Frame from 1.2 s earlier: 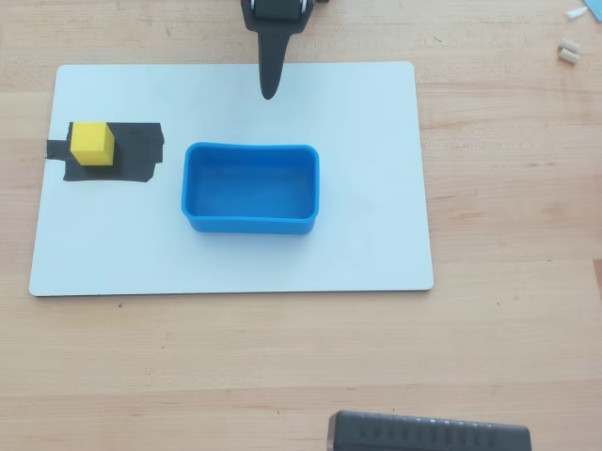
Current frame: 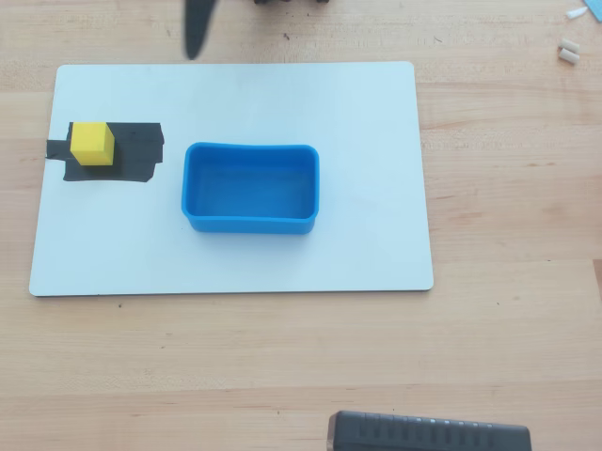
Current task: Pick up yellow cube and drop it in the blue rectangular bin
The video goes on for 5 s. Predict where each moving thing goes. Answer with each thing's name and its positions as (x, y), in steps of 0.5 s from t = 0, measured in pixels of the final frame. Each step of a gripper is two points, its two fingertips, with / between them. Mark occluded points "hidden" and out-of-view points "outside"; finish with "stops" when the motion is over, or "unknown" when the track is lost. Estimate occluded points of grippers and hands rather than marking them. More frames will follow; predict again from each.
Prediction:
yellow cube: (92, 144) (92, 144) (92, 144) (92, 143) (93, 141) (131, 130) (193, 114) (243, 134) (253, 169) (255, 186) (254, 189)
gripper: (189, 57)/(189, 57) (110, 80)/(110, 80) (97, 102)/(92, 137) (97, 115)/(89, 163) (103, 126)/(96, 171) (108, 125)/(101, 151) (184, 106)/(179, 133) (255, 131)/(256, 156) (248, 160)/(248, 182) (257, 130)/(260, 154) (267, 92)/(267, 92)

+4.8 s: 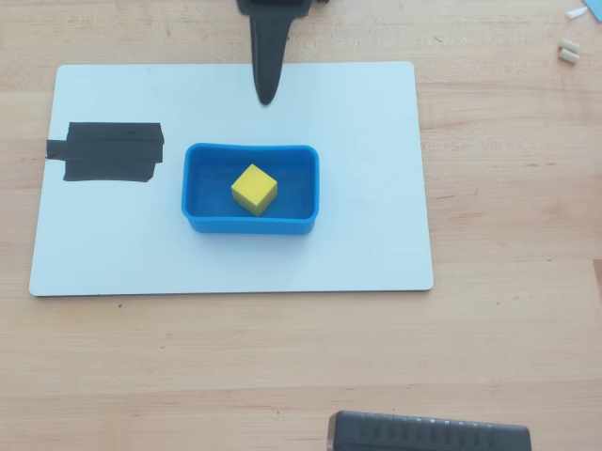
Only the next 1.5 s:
gripper: (262, 99)/(263, 104) (281, 102)/(281, 102) stops

